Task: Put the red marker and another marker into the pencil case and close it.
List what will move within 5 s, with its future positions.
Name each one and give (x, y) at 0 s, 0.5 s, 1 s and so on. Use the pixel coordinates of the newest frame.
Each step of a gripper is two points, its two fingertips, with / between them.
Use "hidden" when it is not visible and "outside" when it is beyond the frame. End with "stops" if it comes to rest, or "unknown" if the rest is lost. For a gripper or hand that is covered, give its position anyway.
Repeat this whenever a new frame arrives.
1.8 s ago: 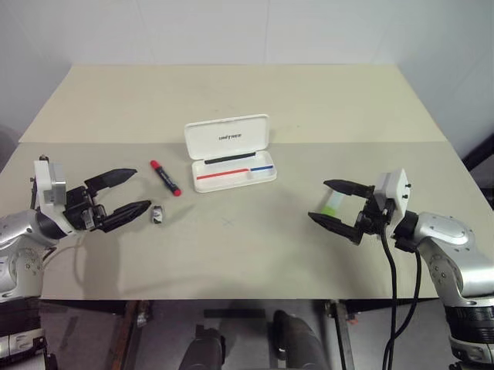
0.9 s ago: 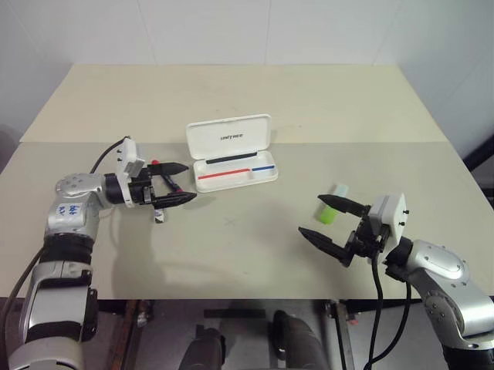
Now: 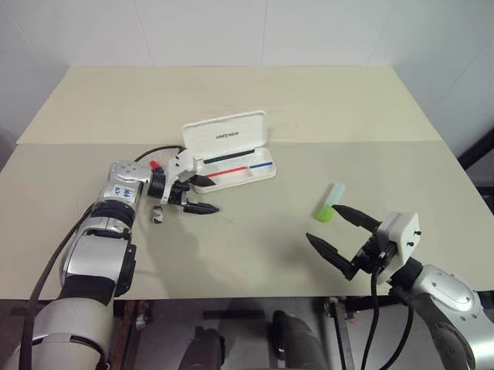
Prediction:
white pencil case: (228, 152) (228, 153) (227, 153) (228, 152) (237, 169) (238, 184) (238, 197) (238, 208) (238, 202) (239, 203) (239, 207)
left gripper: (216, 183)/(220, 210) (215, 185)/(218, 200) (214, 186)/(217, 191) (214, 184)/(217, 190) (214, 202)/(216, 208) (214, 217)/(215, 223) (214, 231)/(215, 237) (214, 239)/(214, 251) (221, 228)/(219, 263) (226, 235)/(224, 277) (229, 220)/(232, 264)
right gripper: (332, 206)/(306, 234) (334, 199)/(308, 227) (337, 193)/(310, 221) (332, 195)/(308, 226) (330, 192)/(309, 225) (328, 198)/(309, 233) (326, 208)/(309, 244) (325, 214)/(309, 250) (323, 209)/(307, 245) (318, 205)/(304, 241) (316, 202)/(304, 237)

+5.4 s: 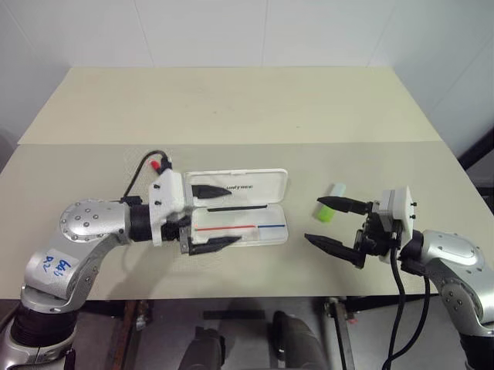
red marker with black barrel: (166, 178) (166, 178) (166, 178) (166, 178) (169, 178) (168, 176) (160, 174) (155, 120) (208, 166) (229, 201) (233, 208)
left gripper: (232, 193)/(242, 237) (193, 168)/(213, 194) (163, 163)/(188, 171) (141, 161)/(168, 155) (153, 166)/(168, 161) (158, 168)/(166, 165) (154, 166)/(162, 163) (158, 103)/(163, 108) (220, 151)/(223, 160) (242, 190)/(243, 200) (246, 200)/(246, 209)
right gripper: (316, 200)/(304, 234) (308, 197)/(298, 235) (301, 190)/(291, 230) (296, 185)/(286, 226) (298, 186)/(287, 227) (299, 187)/(288, 227) (301, 188)/(289, 227) (309, 168)/(293, 207) (310, 170)/(294, 208) (317, 188)/(312, 231) (317, 194)/(316, 238)

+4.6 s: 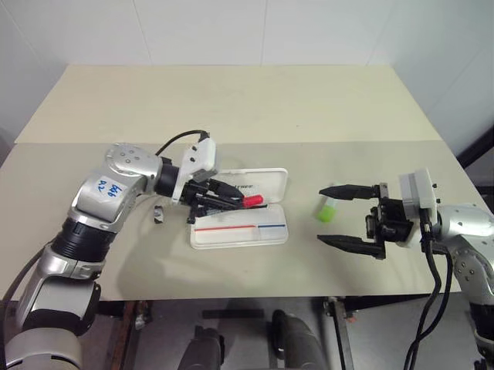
red marker with black barrel: (231, 206) (234, 209) (237, 212) (235, 214) stops
green highlighter: (332, 203) (332, 203) (332, 203) (332, 203) (332, 203) (333, 203) (336, 204) (340, 205) (336, 204) (343, 178) (314, 153)
left gripper: (244, 197)/(244, 206) (247, 201)/(247, 210) (250, 205)/(250, 214) (246, 193)/(247, 216) (241, 179)/(244, 217) (226, 178)/(230, 223) (216, 185)/(221, 231) (207, 191)/(212, 238) (204, 192)/(209, 240) (200, 191)/(205, 238) (182, 197)/(187, 244)
right gripper: (319, 192)/(316, 237) (316, 195)/(316, 238) (314, 197)/(315, 240) (319, 190)/(312, 226) (326, 180)/(308, 208) (335, 176)/(308, 193) (342, 187)/(313, 199) (348, 197)/(318, 204) (344, 201)/(322, 206) (349, 175)/(333, 181) (318, 144)/(303, 156)

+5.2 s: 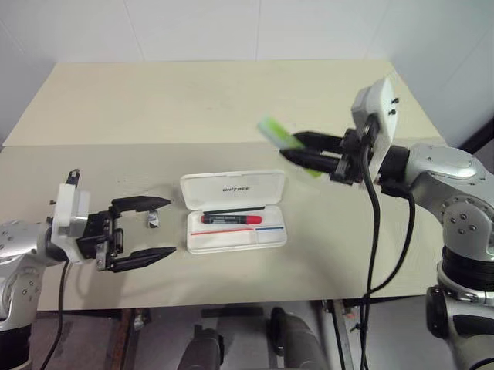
green highlighter: (291, 147) (232, 226) (215, 237) (206, 236) (210, 238) (213, 239) (214, 238) (215, 237) (216, 236) (221, 234) (221, 234)
left gripper: (171, 202)/(177, 249) (157, 216)/(165, 262) (154, 218)/(163, 265) (154, 217)/(164, 264) (155, 214)/(167, 260) (153, 211)/(168, 256) (143, 208)/(164, 241) (132, 205)/(160, 226) (136, 202)/(166, 215) (144, 207)/(173, 216) (149, 204)/(178, 214)
right gripper: (293, 136)/(279, 151) (243, 217)/(240, 233) (218, 230)/(215, 246) (207, 229)/(202, 244) (208, 228)/(211, 259) (211, 225)/(216, 266) (229, 215)/(229, 253) (247, 204)/(242, 241) (260, 195)/(250, 233) (266, 193)/(254, 229) (267, 193)/(255, 228)

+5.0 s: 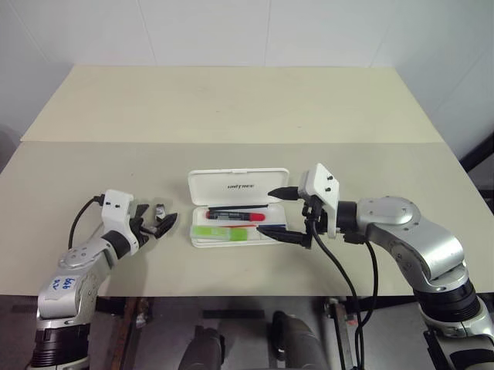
small black and white eraser: (157, 214) (163, 210) (161, 208) (186, 214) (201, 192) (255, 206) (277, 215) (283, 223) (276, 227) (272, 231) (272, 231)
left gripper: (149, 204)/(178, 214) (156, 202)/(175, 208) (164, 202)/(170, 207) (191, 209)/(198, 215) (208, 187)/(215, 195) (264, 203)/(266, 210) (286, 212)/(287, 219) (291, 220)/(292, 228) (285, 216)/(287, 236) (287, 202)/(291, 242) (271, 184)/(274, 221)
right gripper: (267, 193)/(255, 228) (279, 195)/(268, 229) (293, 204)/(284, 241) (293, 202)/(284, 240) (309, 203)/(299, 244) (310, 202)/(296, 240) (321, 207)/(305, 243) (322, 205)/(305, 240) (320, 203)/(303, 240) (318, 202)/(302, 238) (318, 200)/(303, 235)

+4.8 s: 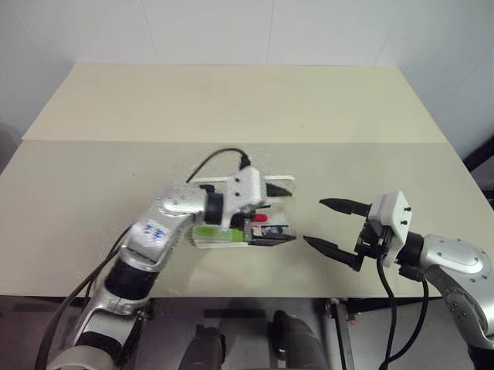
white pencil case: (242, 211) (241, 210) (240, 209) (240, 208) (239, 211) (238, 218) (238, 222) stops
left gripper: (293, 194)/(296, 237) (238, 169)/(241, 195) (184, 143)/(186, 153) (184, 146)/(185, 149) (205, 169)/(206, 173) (216, 194)/(217, 198) (223, 218)/(224, 222) (227, 237)/(228, 240) (230, 230)/(231, 234) (232, 224)/(234, 227) (235, 217)/(237, 220)
right gripper: (319, 201)/(303, 237) (318, 197)/(303, 233) (317, 193)/(303, 230) (316, 191)/(302, 227) (329, 180)/(312, 217) (340, 176)/(327, 217) (343, 176)/(337, 218) (344, 176)/(343, 220) (343, 177)/(342, 220) stops

